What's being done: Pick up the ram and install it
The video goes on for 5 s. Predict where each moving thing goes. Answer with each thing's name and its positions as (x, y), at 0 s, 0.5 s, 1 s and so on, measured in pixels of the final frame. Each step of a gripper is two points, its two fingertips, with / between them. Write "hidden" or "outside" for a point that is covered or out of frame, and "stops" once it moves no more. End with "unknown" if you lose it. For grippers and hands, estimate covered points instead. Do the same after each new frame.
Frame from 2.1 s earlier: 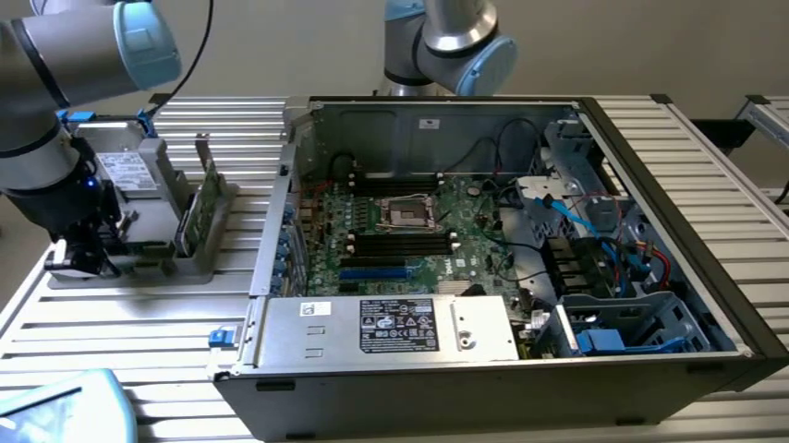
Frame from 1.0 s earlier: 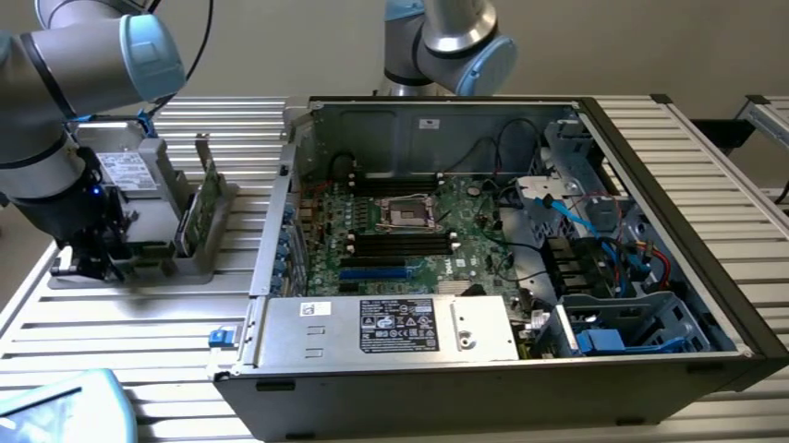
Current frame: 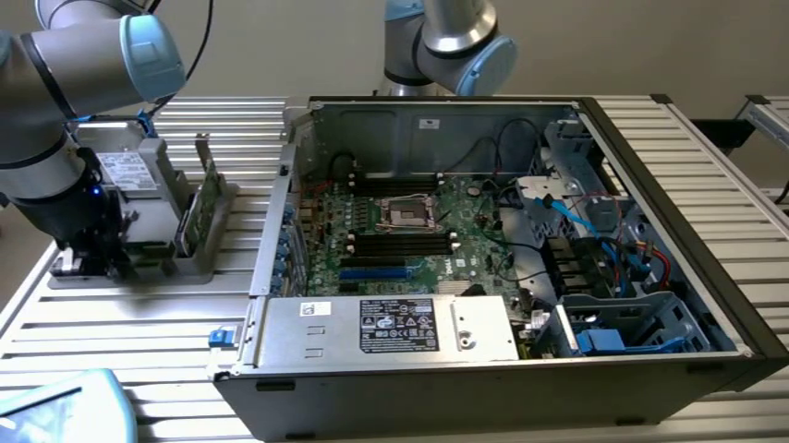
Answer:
green RAM stick: (115, 262) (115, 262) (115, 262) (115, 262) (115, 262) (111, 261) (106, 258) (101, 253) (94, 246) (92, 240) (93, 233)
gripper: (119, 262)/(113, 277) (117, 268)/(116, 271) (117, 268)/(116, 271) (117, 268)/(116, 271) (116, 268)/(116, 271) (114, 265)/(113, 268) (110, 261)/(109, 264) (106, 257)/(105, 259) (100, 248)/(99, 250) (98, 240)/(97, 242) (101, 234)/(100, 236)

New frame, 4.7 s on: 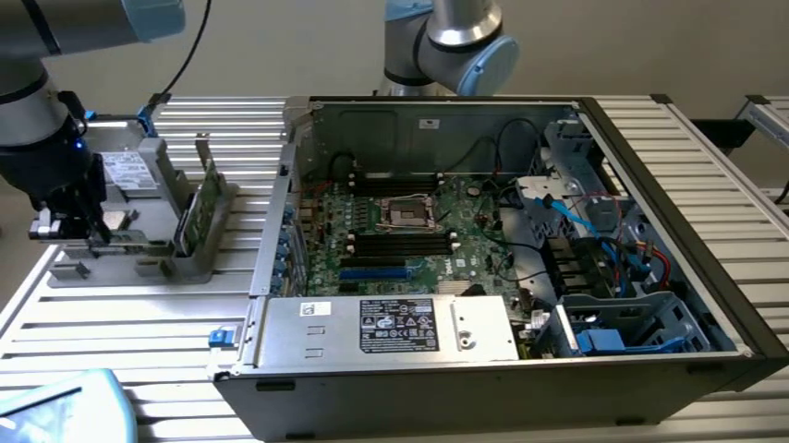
green RAM stick: (91, 237) (94, 230) (98, 224) (107, 220) (115, 216) (123, 210) (131, 206) (139, 202) (145, 198) (152, 192) (158, 187)
gripper: (99, 237)/(98, 240) (102, 231)/(101, 233) (103, 223)/(102, 225) (115, 220)/(114, 222) (127, 217)/(126, 219) (133, 211)/(132, 214) (142, 208)/(141, 210) (149, 204)/(148, 207) (155, 199)/(154, 202) (161, 195)/(161, 197) (168, 190)/(167, 192)

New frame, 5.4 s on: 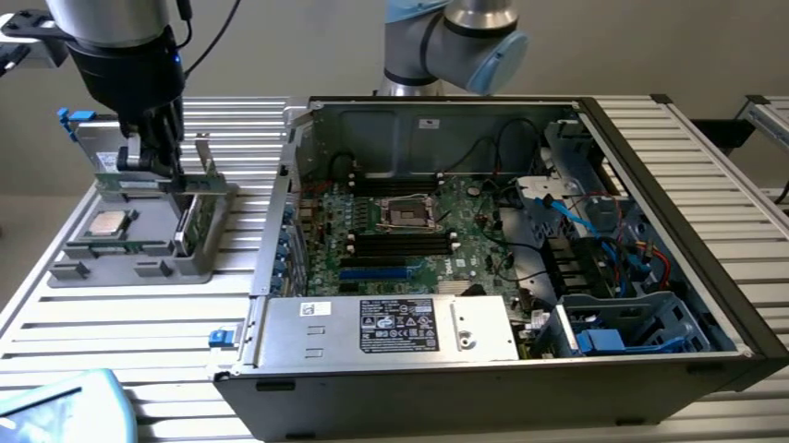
green RAM stick: (163, 183) (170, 177) (179, 172) (190, 168) (201, 164) (216, 162) (230, 160) (245, 158) (263, 157) (283, 156) (302, 154)
gripper: (174, 185)/(173, 188) (182, 180)/(181, 182) (191, 174)/(190, 177) (200, 169)/(199, 172) (213, 167)/(212, 169) (226, 164)/(225, 167) (241, 163)/(240, 165) (257, 161)/(256, 164) (273, 160)/(272, 163) (291, 159)/(291, 162) (311, 158)/(311, 160)

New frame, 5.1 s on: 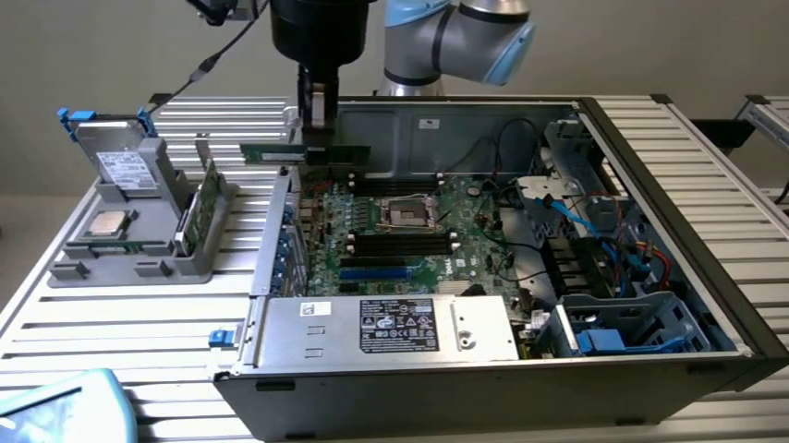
green RAM stick: (306, 154) (327, 153) (348, 152) (366, 152) (377, 154) (389, 155) (401, 157) (403, 161) (404, 165) (407, 168) (410, 169)
gripper: (315, 157)/(315, 160) (336, 156)/(336, 158) (357, 155)/(357, 158) (378, 155)/(378, 157) (399, 154)/(400, 157) (411, 156)/(412, 158) (412, 159)/(412, 161) (411, 164)/(412, 166) (411, 168)/(411, 170) (412, 171)/(412, 174) (420, 172)/(421, 174)

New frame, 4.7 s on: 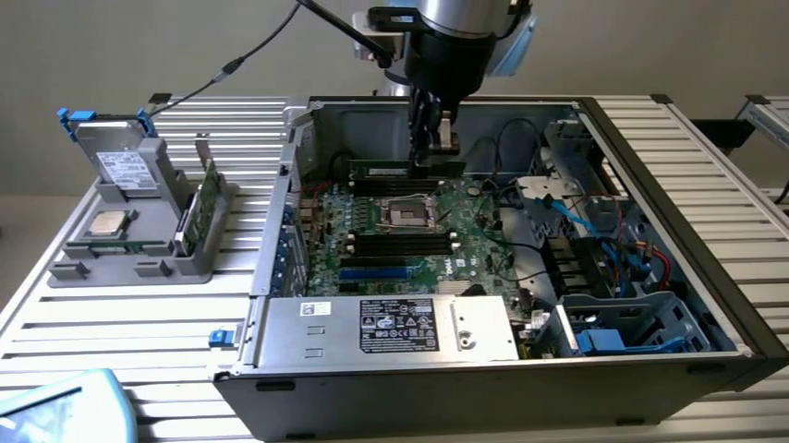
green RAM stick: (408, 169) (411, 170) (413, 171) (413, 171) (413, 173) (413, 176) (413, 180) (413, 184) (411, 189) (409, 195) (407, 201)
gripper: (415, 172)/(415, 174) (421, 173)/(422, 175) (422, 174)/(423, 176) (422, 174)/(423, 176) (422, 174)/(423, 176) (422, 175)/(422, 177) (421, 180)/(422, 182) (421, 185)/(422, 187) (419, 191)/(420, 193) (416, 197)/(417, 199) (414, 203)/(414, 205)

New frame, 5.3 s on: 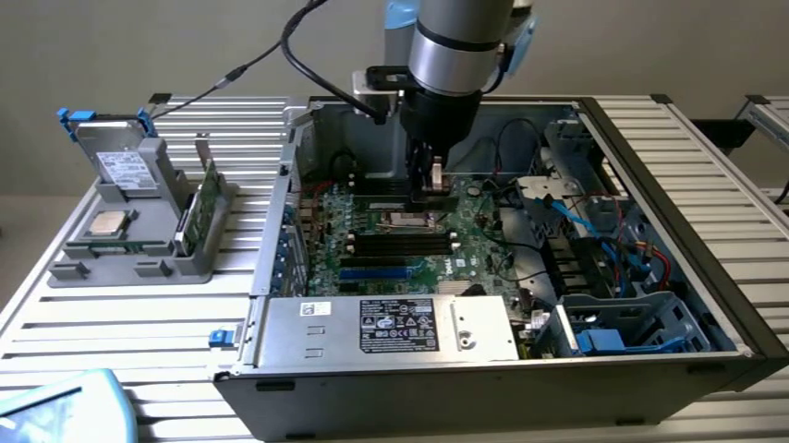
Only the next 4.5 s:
green RAM stick: (406, 204) (403, 209) (402, 215) (402, 220) (402, 225) (402, 229) (402, 233) stops
gripper: (413, 206)/(413, 208) (410, 211)/(411, 213) (410, 216)/(410, 218) (409, 221)/(410, 223) (409, 226)/(410, 228) (409, 230)/(409, 232) (409, 235)/(410, 237) stops

